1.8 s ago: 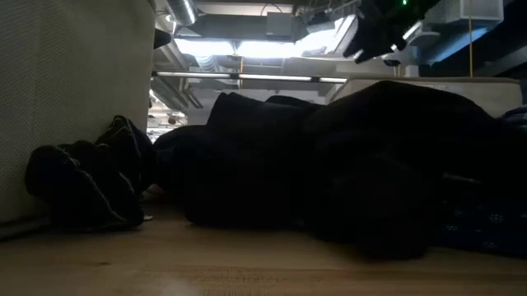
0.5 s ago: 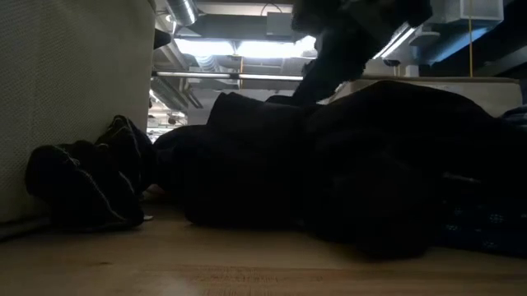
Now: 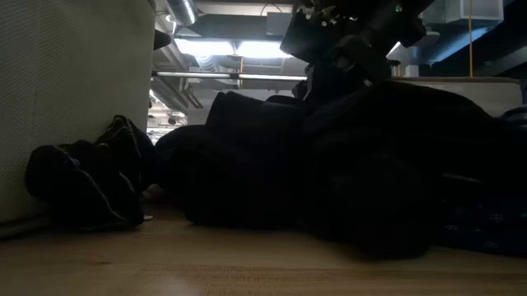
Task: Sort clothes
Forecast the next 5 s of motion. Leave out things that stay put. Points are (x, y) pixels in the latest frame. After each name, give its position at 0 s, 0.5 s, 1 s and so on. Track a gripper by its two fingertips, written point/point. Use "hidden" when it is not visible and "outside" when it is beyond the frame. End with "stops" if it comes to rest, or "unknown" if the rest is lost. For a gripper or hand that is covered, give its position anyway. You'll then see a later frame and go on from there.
large black garment: (329, 169) (328, 163) (297, 141) (281, 122) (312, 106) (349, 73) (387, 39) (445, 39) (403, 53) hidden hidden
black cloth with light stitching: (93, 179) (93, 179) (105, 184) (110, 184) stops
right gripper: (293, 126)/(299, 129) (301, 69)/(306, 72) (315, 25)/(321, 28) outside outside outside outside outside outside (383, 100)/(390, 102) (380, 113)/(390, 115)

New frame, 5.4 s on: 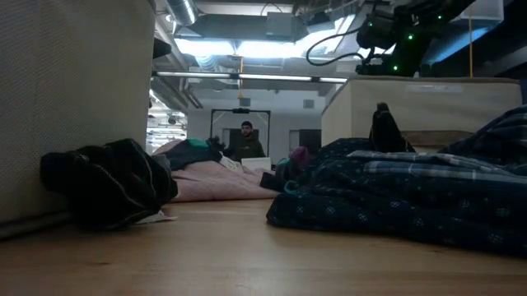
black sock: (390, 143) (390, 143) (390, 143) (390, 143) (390, 143) (389, 140) (374, 84) (370, 47) (373, 69) hidden hidden
right gripper: (377, 136)/(395, 138) (375, 96)/(390, 100) (372, 95)/(390, 97) (369, 94)/(390, 93) (368, 109)/(389, 109) (373, 117)/(386, 120) (369, 59)/(375, 63) (371, 26)/(376, 30) (377, 50)/(383, 53) (371, 92)/(380, 95) (364, 88)/(380, 92)

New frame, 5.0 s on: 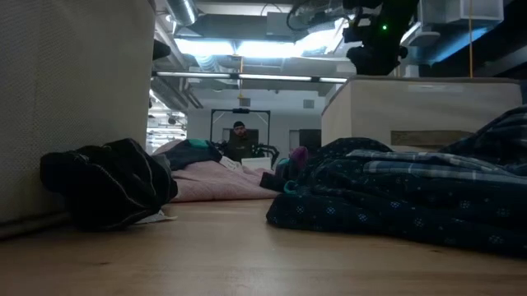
black cloth with light stitching: (110, 184) (110, 184) (110, 184) (110, 184) (122, 184) (145, 173) (183, 146) (260, 122) (337, 98) (399, 79) hidden
left gripper: (170, 49)/(170, 54) (170, 49)/(170, 54) (170, 49)/(170, 54) (170, 49)/(170, 54) (170, 49)/(170, 54) (170, 49)/(170, 54) (170, 50)/(170, 55) (170, 52)/(170, 57) (170, 54)/(170, 58) (172, 54)/(172, 59) (184, 58)/(182, 63)
right gripper: (364, 88)/(380, 92) (312, 62)/(321, 74) (253, 72)/(260, 88) (176, 125)/(193, 139) (140, 151)/(156, 162) (149, 150)/(155, 157) (182, 118)/(188, 124) (259, 99)/(265, 104) (335, 80)/(341, 83) (395, 67)/(402, 68) (386, 66)/(393, 68)

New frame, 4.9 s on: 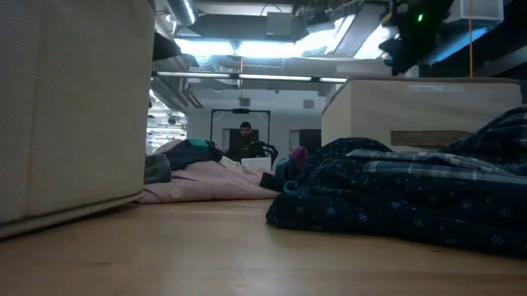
navy, teal and purple sock: (190, 154) (190, 154) (190, 154) (190, 154) (192, 153) (204, 133) (191, 74) (165, 12) hidden hidden hidden
left gripper: (180, 49)/(179, 54) (198, 94)/(194, 97) (213, 100)/(209, 104) (207, 134)/(200, 132) (203, 149)/(197, 146) (214, 116)/(209, 115) outside outside outside outside outside
right gripper: (392, 74)/(399, 74) (364, 35)/(369, 45) (369, 63)/(371, 70) (365, 82)/(366, 87) (362, 89)/(363, 94) stops

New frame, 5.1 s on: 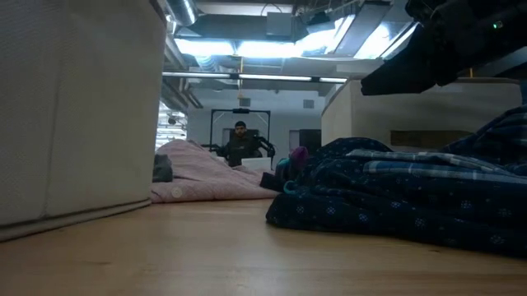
navy, teal and purple sock: (294, 166) (294, 166) (294, 166) (294, 166) (294, 166) (294, 166) (294, 166) (294, 166) (293, 169) (299, 111) (280, 37)
left gripper: outside outside outside outside outside (301, 68)/(291, 76) (306, 134)/(294, 138) (301, 163)/(291, 156) (301, 164)/(296, 164) (299, 80)/(294, 81) outside
right gripper: (361, 89)/(362, 94) (361, 89)/(362, 94) (361, 89)/(362, 94) (361, 89)/(363, 94) (362, 92)/(364, 97) (364, 95)/(366, 100) (364, 96)/(366, 101) (366, 99)/(367, 104) stops

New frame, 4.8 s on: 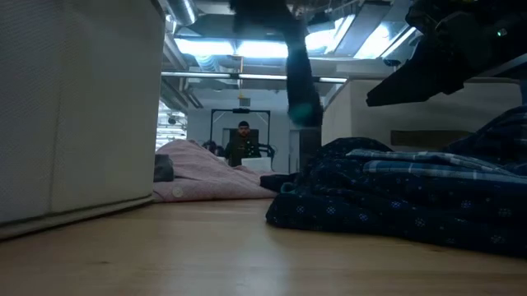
navy, teal and purple sock: (301, 81) (271, 18) hidden hidden hidden hidden hidden hidden hidden hidden hidden
left gripper: (298, 35)/(292, 37) outside outside outside outside outside outside (240, 38)/(231, 49) (226, 74)/(217, 83) (206, 116)/(196, 123) (189, 136)/(181, 139)
right gripper: (366, 100)/(368, 105) (366, 100)/(368, 105) (366, 100)/(368, 105) (366, 100)/(368, 105) (366, 99)/(367, 104) (366, 99)/(367, 104) (366, 100)/(367, 105) (365, 107)/(368, 112) stops

